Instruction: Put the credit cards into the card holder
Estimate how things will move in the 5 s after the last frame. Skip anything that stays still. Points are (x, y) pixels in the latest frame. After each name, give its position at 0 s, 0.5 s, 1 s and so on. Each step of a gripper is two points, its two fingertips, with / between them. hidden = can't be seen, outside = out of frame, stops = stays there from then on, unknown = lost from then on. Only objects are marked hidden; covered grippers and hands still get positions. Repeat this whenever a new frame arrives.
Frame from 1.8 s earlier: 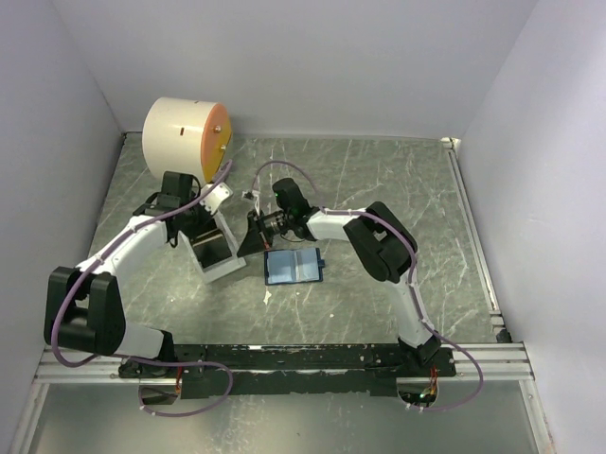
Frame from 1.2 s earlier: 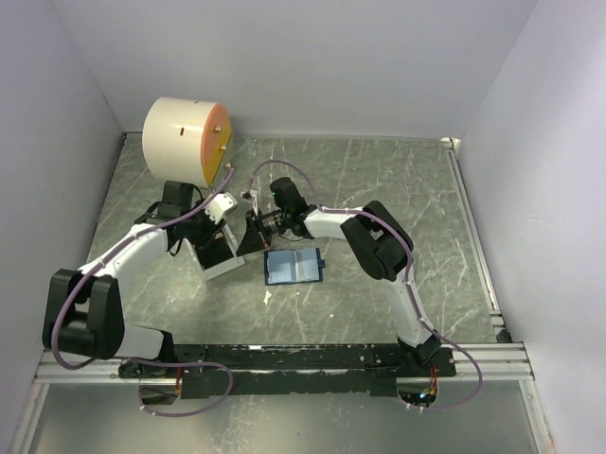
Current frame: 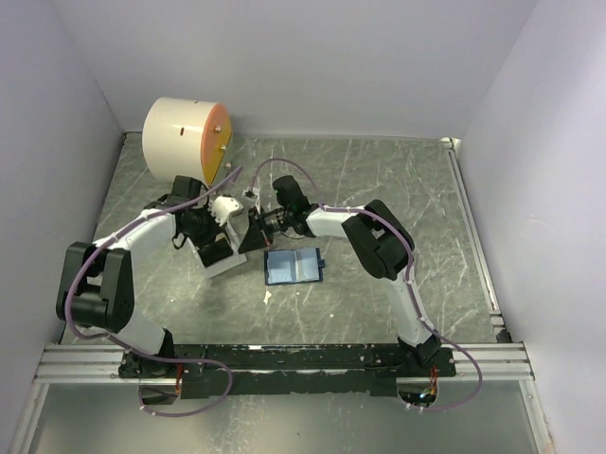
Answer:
robot's left gripper: (214, 242)/(214, 242) (202, 222)/(208, 228) (203, 221)/(214, 234) (211, 225)/(220, 240) (215, 230)/(215, 230) (207, 224)/(215, 238) (209, 220)/(217, 235) (214, 215)/(222, 233) (213, 217)/(221, 235) (210, 223)/(212, 229) (207, 217)/(209, 221)
robot's right gripper: (239, 251)/(240, 250) (241, 243)/(242, 242) (246, 249)/(246, 247) (246, 249)/(246, 248) (247, 249)/(247, 248) (248, 249)/(248, 247) (253, 239)/(257, 232) (262, 220)/(273, 217) (278, 216)/(288, 215) (283, 212)/(293, 211) (286, 211)/(294, 211)

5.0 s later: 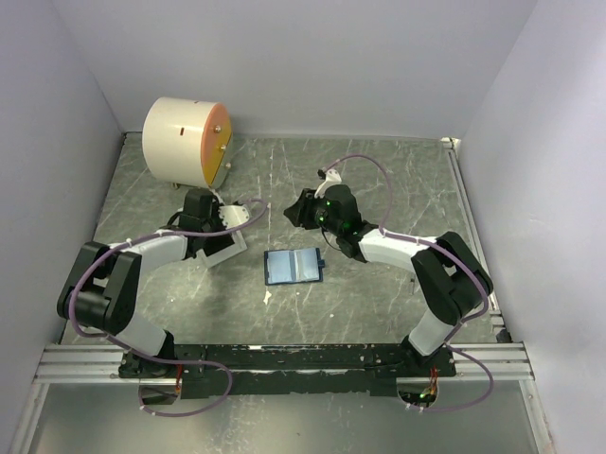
robot's left gripper: (206, 217)/(208, 221) (206, 220)/(208, 225) (211, 223)/(211, 223) (209, 222)/(209, 222) (206, 205)/(206, 205) (219, 200)/(219, 200) (236, 206)/(236, 206) (232, 211)/(232, 211) (223, 209)/(232, 215) (230, 217)/(233, 220) (232, 220)/(232, 220)
robot's right gripper: (286, 211)/(294, 211) (286, 210)/(294, 209) (287, 211)/(294, 211) (287, 213)/(295, 212) (276, 211)/(285, 210) (248, 215)/(258, 210) (244, 212)/(245, 211) (249, 218)/(249, 218) (254, 216)/(255, 216) (251, 221)/(251, 221) (252, 225)/(252, 224)

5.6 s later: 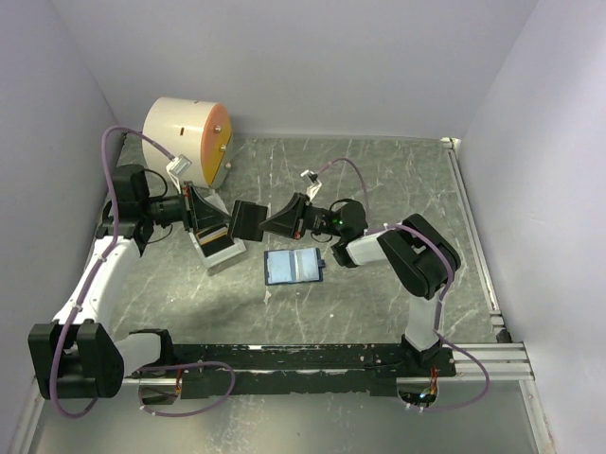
black credit card: (248, 220) (230, 227) (228, 227) (234, 223) (257, 233) (281, 248) (304, 262) stops
robot's left gripper: (230, 219)/(230, 219) (221, 221)/(221, 221) (201, 237)/(201, 237) (196, 231)/(196, 231) (191, 228)/(196, 229) (203, 222)/(209, 222) (266, 253)/(266, 253) (271, 274)/(271, 274) stops
robot's right gripper: (259, 225)/(259, 225) (242, 226)/(242, 226) (228, 234)/(229, 234) (239, 226)/(240, 226) (270, 242)/(270, 242) (302, 256)/(302, 255) (307, 263)/(308, 263) stops

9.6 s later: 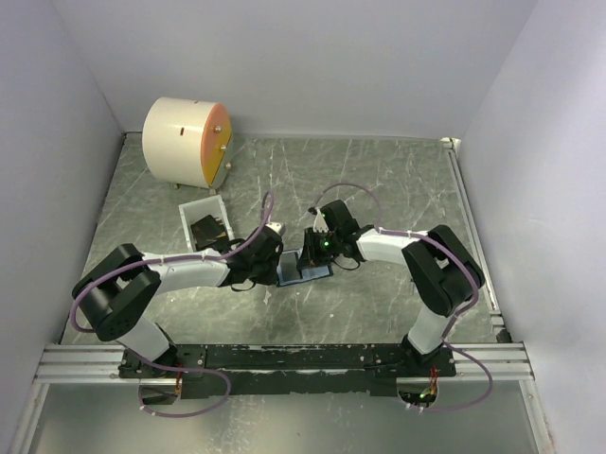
robot's left gripper: (277, 279)/(277, 279) (275, 274)/(280, 275) (236, 223)/(253, 232) (207, 220)/(221, 235) (208, 222)/(220, 236) (210, 220)/(222, 235) (211, 223)/(222, 237) (212, 222)/(223, 236) (213, 223)/(224, 237) (208, 217)/(216, 227) (211, 215)/(220, 229)
robot's right gripper: (297, 267)/(300, 267) (299, 261)/(307, 261) (304, 253)/(315, 252) (305, 252)/(316, 251) (308, 250)/(320, 249) (309, 249)/(321, 248) stops

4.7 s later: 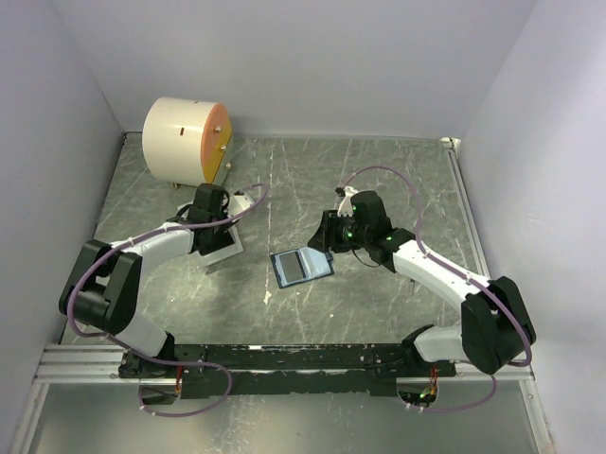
robot's left gripper: (207, 216)/(215, 226) (212, 216)/(222, 230) (212, 220)/(222, 234) (216, 221)/(226, 237) (215, 221)/(224, 236) (213, 223)/(219, 233) (213, 223)/(218, 232) (213, 221)/(219, 232) (215, 218)/(222, 230) (214, 219)/(220, 228) (213, 218)/(217, 227)

